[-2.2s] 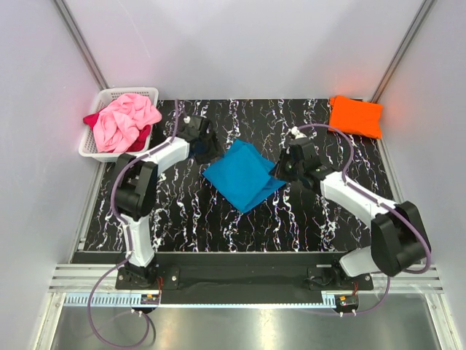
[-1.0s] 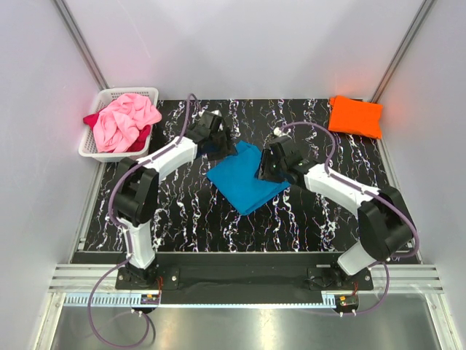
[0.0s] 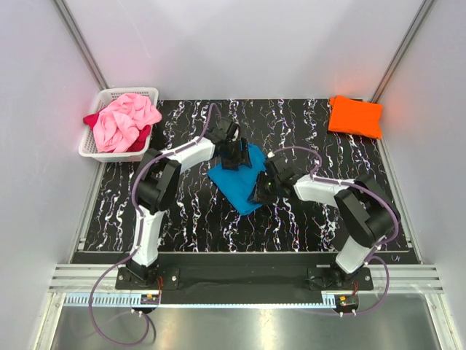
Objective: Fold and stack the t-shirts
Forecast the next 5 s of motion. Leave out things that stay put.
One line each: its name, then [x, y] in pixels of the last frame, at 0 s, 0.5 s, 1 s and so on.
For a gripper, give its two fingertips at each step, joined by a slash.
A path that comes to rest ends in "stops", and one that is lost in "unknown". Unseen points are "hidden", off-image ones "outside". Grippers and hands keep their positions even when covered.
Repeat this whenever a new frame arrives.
blue folded t-shirt: [246, 177] [243, 176] [242, 177] [241, 179] [253, 182] stops
robot's left gripper: [238, 169]/[251, 166] [232, 167]/[245, 163] [224, 171]/[236, 166] [218, 182]/[230, 176] [207, 182]/[221, 178] [210, 178]/[223, 174] [221, 166]/[225, 163] [216, 167]/[224, 163] [212, 166]/[222, 161] [215, 166]/[225, 161] [209, 171]/[219, 166]
robot's right gripper: [249, 200]/[253, 202] [254, 198]/[258, 200] [262, 192]/[267, 194] [264, 185]/[270, 187] [279, 187]/[285, 189] [285, 177]/[293, 178] [264, 174]/[271, 174] [240, 158]/[249, 158] [233, 171]/[242, 170] [233, 171]/[243, 168] [230, 172]/[239, 169]

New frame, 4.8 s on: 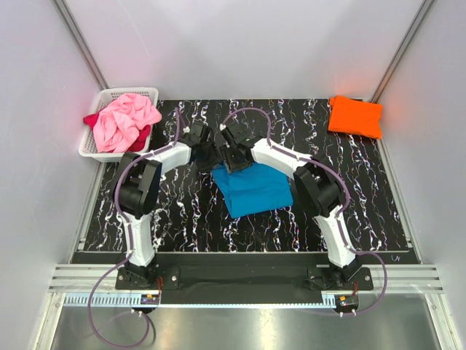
robot's left gripper: [212, 169]/[222, 164] [205, 171]/[215, 166] [207, 173]/[216, 169] [214, 172]/[216, 171] [219, 166]/[219, 166] [224, 159]/[224, 159] [221, 163]/[228, 159] [221, 156]/[229, 151] [244, 159]/[245, 158] [233, 165]/[233, 165] [227, 165]/[227, 165]
robot's right gripper: [230, 172]/[240, 169] [229, 172]/[239, 169] [226, 173]/[236, 169] [230, 176]/[234, 175] [233, 176]/[233, 176] [228, 169]/[228, 169] [229, 170]/[241, 165] [269, 172]/[277, 172] [267, 168]/[267, 168] [267, 172]/[267, 172] [276, 175]/[276, 175]

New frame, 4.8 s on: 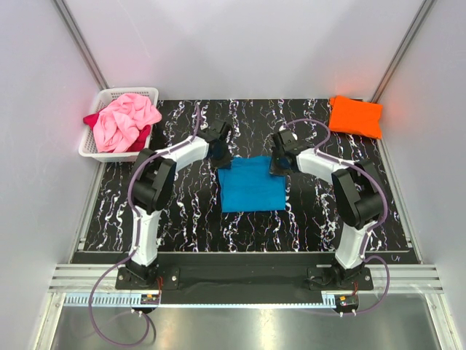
blue folded t-shirt: [252, 184] [252, 183] [251, 182] [250, 182] [250, 182] [249, 182] [247, 182] [245, 183] [255, 160] [284, 134] [320, 120]
robot's left gripper: [229, 167]/[229, 167] [225, 165]/[225, 165] [217, 165]/[218, 165] [199, 163]/[211, 158] [198, 179]/[213, 173] stops
robot's right gripper: [272, 174]/[272, 174] [278, 175]/[278, 175] [295, 175]/[298, 176] [290, 178]/[303, 186] [281, 177]/[289, 185] [278, 173]/[285, 180] [266, 176]/[272, 180] [270, 183]/[270, 183] [276, 159]/[276, 159] [298, 126]/[298, 126] [345, 104]/[345, 104]

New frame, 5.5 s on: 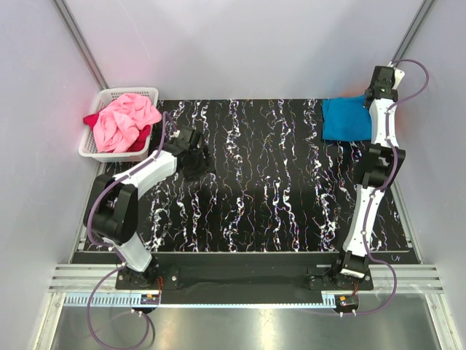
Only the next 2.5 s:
blue folded t-shirt: [351, 119] [356, 120] [362, 120] stops
robot's left gripper: [200, 178]/[215, 172] [201, 178]/[215, 172] [201, 178]/[217, 172] [202, 179]/[221, 174] [200, 182]/[223, 180] [194, 179]/[218, 177]
robot's right gripper: [375, 109]/[375, 109] [387, 107]/[387, 107] [382, 107]/[395, 115] [373, 116]/[388, 125] [306, 138]/[325, 143] [285, 161]/[304, 164]

